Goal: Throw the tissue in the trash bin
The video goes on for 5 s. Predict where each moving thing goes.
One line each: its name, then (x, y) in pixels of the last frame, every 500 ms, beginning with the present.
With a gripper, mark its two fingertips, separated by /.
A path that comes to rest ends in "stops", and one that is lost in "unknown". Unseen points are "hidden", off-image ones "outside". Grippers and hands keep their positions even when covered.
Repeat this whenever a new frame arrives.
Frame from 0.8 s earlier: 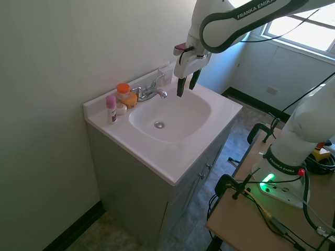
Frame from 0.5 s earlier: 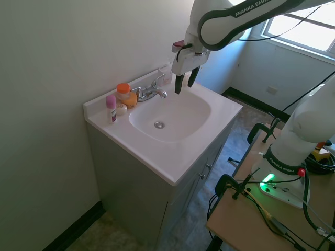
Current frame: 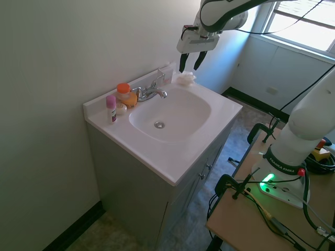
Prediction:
crumpled white tissue: (186, 78) (186, 78) (186, 79) (186, 79) (188, 79) (195, 77) hidden hidden hidden hidden hidden
robot gripper with black fingers: (181, 73)/(195, 70) (187, 71)/(201, 71) (184, 74)/(198, 74) (181, 79)/(194, 77) (182, 80)/(193, 78) (194, 77)/(199, 76) (197, 83)/(200, 82) (199, 91)/(201, 91) (203, 95)/(205, 94) (202, 94)/(208, 94) (199, 91)/(209, 92)

